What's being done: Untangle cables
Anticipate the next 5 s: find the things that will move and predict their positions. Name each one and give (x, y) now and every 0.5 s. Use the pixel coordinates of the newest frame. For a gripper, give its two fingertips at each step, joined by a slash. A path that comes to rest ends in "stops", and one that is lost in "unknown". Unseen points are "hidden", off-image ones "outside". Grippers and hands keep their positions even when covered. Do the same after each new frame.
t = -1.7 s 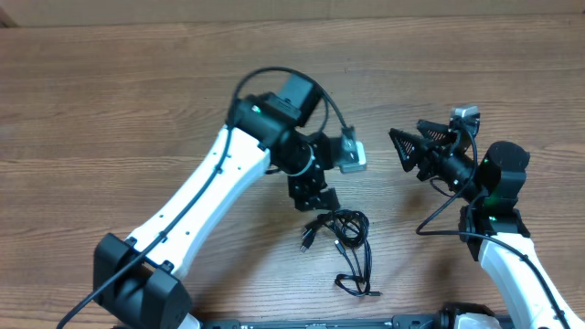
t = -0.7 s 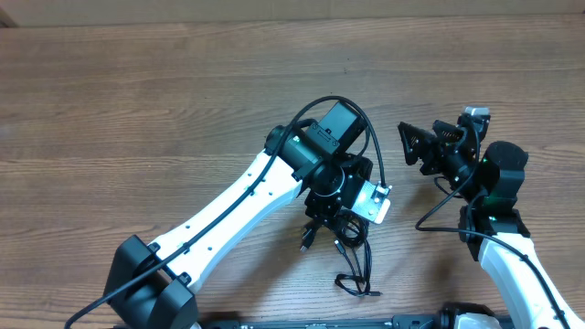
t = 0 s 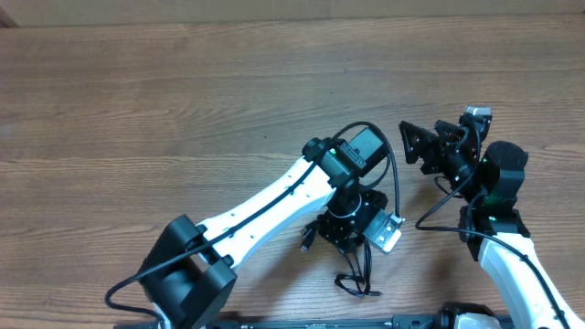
tangled black cable bundle: (346, 244) (346, 246) (342, 249) (333, 232) (329, 192) (332, 172) (338, 167) (345, 170) stops
robot's left gripper: (375, 222)/(354, 252) (370, 232)/(352, 257) (357, 245)/(357, 245) (338, 217)/(338, 218) (328, 161)/(328, 161) (328, 151)/(328, 151) (332, 144)/(332, 144) (344, 153)/(344, 153) stops
robot's right gripper: (403, 125)/(435, 123) (403, 125)/(435, 123) (403, 125)/(435, 123) (403, 125)/(435, 123) (403, 126)/(435, 125) (405, 135)/(426, 135) (391, 144)/(409, 143) (379, 151)/(392, 149) (381, 155)/(391, 154) (382, 157)/(391, 156) (383, 160)/(388, 159)

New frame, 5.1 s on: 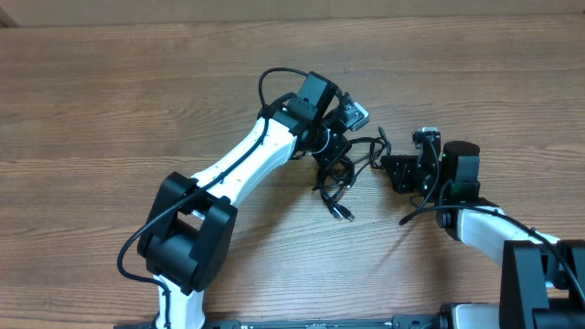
tangled black cable bundle: (347, 169) (344, 166) (341, 162) (337, 159) (332, 158) (328, 154) (327, 155) (327, 154) (330, 155) (334, 159) (330, 166)
robot's left gripper: (345, 151)/(345, 151) (345, 150)/(345, 150) (330, 141)/(330, 141) (324, 137)/(324, 137) (318, 134)/(318, 134) (316, 129)/(316, 129) (309, 131)/(309, 131) (307, 135)/(307, 135) (307, 135)/(307, 135) (323, 137)/(323, 137) (322, 149)/(322, 150)
robot's right gripper: (384, 160)/(387, 159) (384, 158)/(384, 158) (378, 159)/(378, 159) (370, 163)/(370, 163) (364, 167)/(364, 167) (359, 172)/(359, 172) (356, 172)/(356, 172) (364, 163)/(367, 160) (375, 158)/(394, 156) (375, 157)/(395, 155) (371, 159)/(388, 155)

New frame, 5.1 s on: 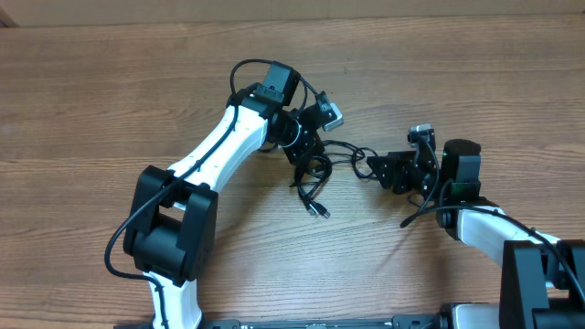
tangled black cable bundle: (329, 167) (329, 168) (330, 170) (331, 170) (333, 168) (337, 166) (342, 164) (343, 164) (352, 147) (354, 143) (349, 151)
robot's left gripper: (322, 150)/(322, 150) (323, 150)/(323, 150) (328, 152)/(328, 152) (328, 152)/(328, 152) (327, 155)/(327, 155) (327, 157)/(327, 157) (334, 162)/(334, 162) (334, 164)/(334, 164) (343, 142)/(343, 142) (352, 139)/(352, 139) (333, 151)/(333, 152)
robot's right gripper: (370, 160)/(387, 155) (372, 161)/(383, 157) (372, 161)/(383, 157) (376, 160)/(376, 160) (370, 141)/(370, 141) (373, 125)/(373, 125) (400, 98)/(400, 98) (408, 98)/(408, 98) (403, 95)/(403, 95) (390, 96)/(390, 96) (394, 88)/(394, 88)

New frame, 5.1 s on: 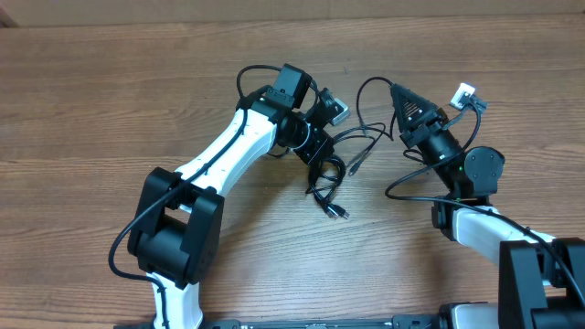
tangled black cable bundle: (347, 154) (348, 160) (331, 136) (332, 115) (326, 118) (309, 120) (298, 131) (310, 135) (320, 136) (323, 124) (325, 113)
robot's left gripper: (332, 152)/(332, 152) (331, 153)/(331, 153) (323, 129)/(323, 129) (318, 109)/(318, 109) (315, 104)/(315, 104) (300, 101)/(300, 101) (292, 119)/(292, 120) (315, 130)/(315, 130) (316, 125)/(317, 126) (315, 129)/(315, 129) (304, 102)/(304, 102)
robot's right gripper: (395, 88)/(395, 88) (405, 98)/(409, 102) (402, 94)/(414, 106) (396, 95)/(408, 96) (366, 111)/(376, 101) (364, 114)/(374, 101) (365, 115)/(376, 98) (363, 113)/(374, 102) (370, 107)/(370, 106) (374, 106)/(374, 106) (382, 111)/(382, 111)

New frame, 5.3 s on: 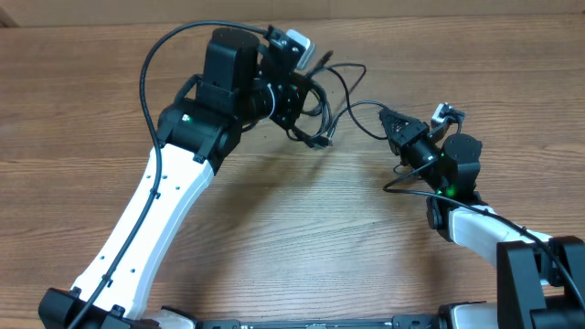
tangled black cable bundle: (326, 106) (305, 86) (299, 86) (297, 92) (293, 97) (297, 99) (316, 97) (327, 94) (328, 92) (332, 94) (334, 100)
robot's left gripper: (308, 82)/(309, 82) (285, 66)/(285, 66) (285, 68)/(285, 68) (284, 71)/(284, 71) (278, 73)/(279, 73) (282, 74)/(283, 74) (304, 65)/(304, 65) (318, 69)/(318, 69) (321, 71)/(322, 71) (324, 68)/(324, 67) (322, 69)/(325, 66)
robot's right gripper: (383, 114)/(383, 114) (384, 109)/(388, 122) (385, 102)/(388, 114) (375, 99)/(383, 97) (368, 106)/(377, 98) (367, 106)/(376, 100) (367, 106)/(376, 99) (360, 109)/(370, 102) (348, 121)/(355, 111) (347, 119)/(350, 115) (349, 117)/(349, 117)

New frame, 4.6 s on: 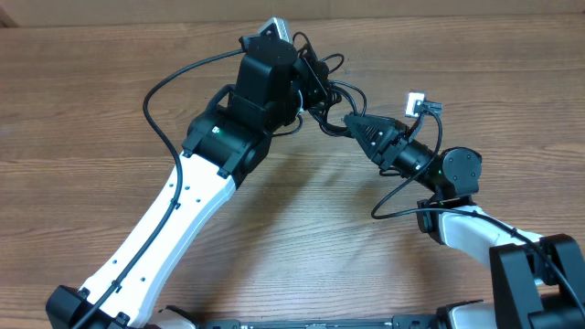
tangled black cable bundle: (333, 94) (335, 102) (339, 104) (344, 104) (346, 106) (347, 108) (348, 111) (349, 113) stops
robot's left gripper: (324, 67)/(324, 67) (316, 75)/(329, 67) (289, 105)/(335, 97) (285, 113)/(325, 125) (286, 109)/(326, 140) (296, 111)/(308, 157) (324, 113)/(319, 158) (347, 116)/(339, 160) (349, 124)/(342, 157) (351, 127)/(344, 159) (352, 133)/(347, 154)
robot's right gripper: (348, 118)/(349, 116) (349, 116)/(349, 116) (353, 114)/(354, 114) (365, 109)/(365, 109) (365, 109)/(365, 109) (369, 106)/(369, 106) (377, 108)/(377, 108) stops

